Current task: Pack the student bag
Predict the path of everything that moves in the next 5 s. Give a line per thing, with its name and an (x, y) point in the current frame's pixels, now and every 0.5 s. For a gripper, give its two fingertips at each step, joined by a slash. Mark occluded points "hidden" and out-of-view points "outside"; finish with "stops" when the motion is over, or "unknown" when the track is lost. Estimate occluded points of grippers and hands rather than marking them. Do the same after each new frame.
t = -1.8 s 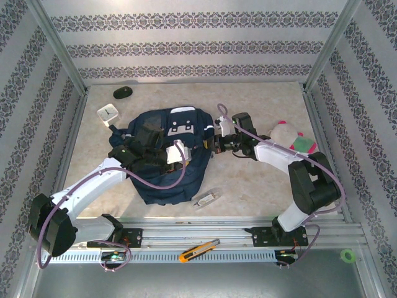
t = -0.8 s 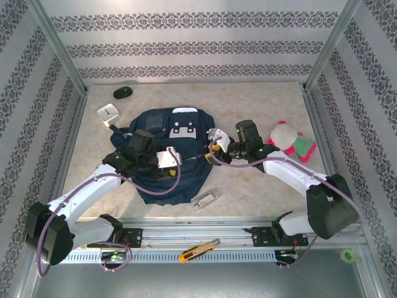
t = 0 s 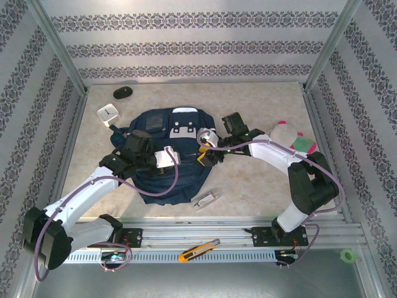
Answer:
navy blue backpack: (169, 153) (169, 153) (169, 151) (171, 150) (172, 148) (174, 147) (176, 146) (177, 145) (178, 143) (178, 142) (179, 141)
robot's left gripper: (173, 162)/(173, 162) (173, 160)/(173, 160) (174, 159)/(174, 159) (174, 152)/(174, 152) (177, 151)/(177, 152) (183, 147)/(183, 147) (183, 149)/(183, 149) (183, 152)/(183, 152) (170, 146)/(177, 152) (169, 157)/(178, 159) (179, 150)/(186, 152)
robot's right gripper: (198, 160)/(200, 152) (198, 163)/(199, 159) (199, 158)/(199, 158) (201, 157)/(201, 157) (192, 162)/(192, 162) (186, 162)/(191, 157) (193, 142)/(199, 147) (193, 137)/(198, 143) (195, 139)/(195, 139) (188, 138)/(188, 138) (189, 133)/(189, 133)

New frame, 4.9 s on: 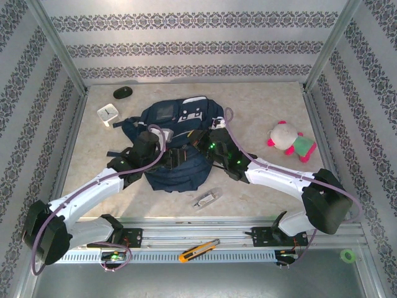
navy blue backpack: (179, 141) (182, 140) (183, 141) (187, 142) (181, 136) (177, 132) stops
clear plastic compass case: (206, 199) (206, 199) (206, 199) (206, 199) (206, 199) (206, 199) (206, 199) (204, 198) (200, 194) (199, 192) (203, 191)
robot's left gripper: (175, 153)/(184, 154) (186, 146)/(186, 146) (170, 152)/(170, 152) (151, 148)/(151, 148) (156, 150)/(156, 150) (154, 151)/(154, 151) (152, 150)/(152, 150) stops
robot's right gripper: (189, 135)/(189, 135) (189, 133)/(189, 133) (194, 135)/(194, 135) (208, 129)/(208, 129) (203, 111)/(204, 112) (224, 116)/(230, 122) (213, 180)/(224, 183) (204, 198)/(220, 204) (194, 187)/(208, 193) (192, 195)/(208, 197) (197, 199)/(207, 199)

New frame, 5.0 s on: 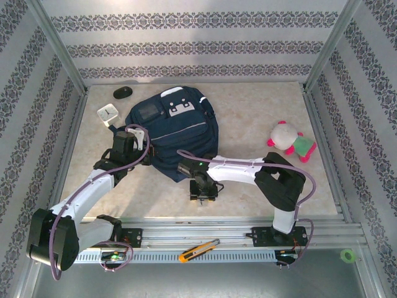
navy blue backpack: (176, 132) (175, 132) (174, 132) (173, 131) (174, 131) (176, 136) (179, 140) stops
clear plastic compass case: (203, 191) (215, 180) (220, 166) (218, 158) (212, 148) (200, 144) (188, 139) hidden hidden hidden hidden
robot's left gripper: (151, 150)/(151, 150) (146, 145)/(158, 150) (174, 139)/(182, 153) (174, 131)/(180, 139) (177, 126)/(177, 126) (184, 128)/(185, 128) (184, 128)/(184, 128) (185, 129)/(185, 129) (186, 140)/(194, 154) (157, 152)/(170, 160) (164, 164)/(170, 166)
robot's right gripper: (197, 199)/(207, 199) (211, 186)/(219, 187) (216, 173)/(223, 175) (215, 172)/(221, 174) (207, 157)/(213, 159) (194, 140)/(198, 144) (188, 135)/(195, 144) (201, 135)/(205, 142) (213, 137)/(222, 135) (201, 168)/(206, 153) (213, 152)/(224, 145)

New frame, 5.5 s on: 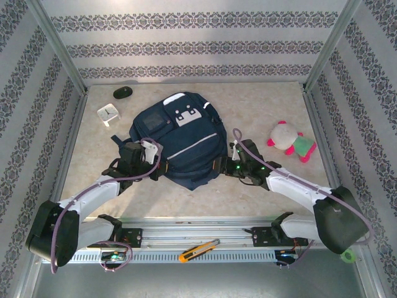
robot's left gripper: (167, 166)/(167, 166) (182, 171)/(183, 171) (185, 164)/(194, 171) (171, 147)/(176, 167) (179, 149)/(179, 164) (181, 149)/(181, 165) (184, 156)/(184, 157) (184, 156)/(185, 156) (183, 153)/(183, 154) (178, 147)/(180, 154) (191, 147)/(196, 162)
robot's right gripper: (215, 165)/(222, 167) (205, 162)/(209, 163) (212, 155)/(218, 157) (215, 156)/(225, 154) (209, 168)/(217, 162) (206, 170)/(213, 163) (203, 169)/(210, 162) (194, 164)/(197, 160) (203, 159)/(203, 159) (211, 155)/(211, 155) (210, 156)/(210, 156)

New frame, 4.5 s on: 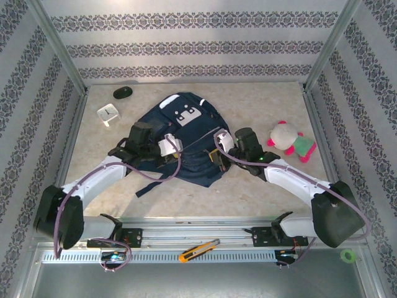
navy blue backpack: (184, 138) (183, 138) (182, 139) (176, 143) (175, 146) (175, 148) (171, 149) (172, 148) (172, 147) (190, 136) (195, 133)
robot's left gripper: (178, 147)/(180, 154) (191, 147)/(196, 162) (193, 152)/(193, 153) (173, 149)/(176, 161) (194, 144)/(199, 159) (198, 150)/(198, 151) (190, 155)/(190, 156) (183, 144)/(190, 163) (140, 152)/(157, 152) (162, 136)/(175, 135) (146, 121)/(167, 123)
robot's right gripper: (211, 155)/(211, 155) (210, 156)/(210, 156) (214, 152)/(214, 152) (215, 153)/(215, 153) (213, 154)/(213, 154) (216, 151)/(216, 151) (214, 142)/(214, 142) (211, 134)/(219, 132) (200, 138)/(207, 137) (213, 149)/(219, 149) (227, 133)/(245, 132)

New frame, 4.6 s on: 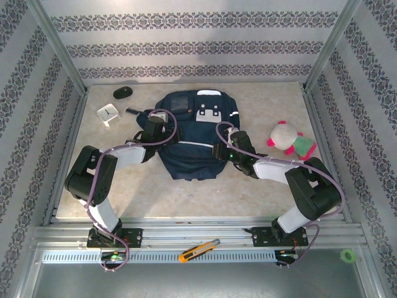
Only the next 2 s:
robot's left gripper: (164, 133)/(178, 132) (133, 122)/(157, 123) (123, 147)/(144, 150) (110, 136)/(132, 134) (114, 139)/(136, 138)
robot's right gripper: (215, 148)/(221, 148) (239, 126)/(259, 124) (256, 144)/(277, 143) (255, 138)/(276, 137) (256, 136)/(277, 136)

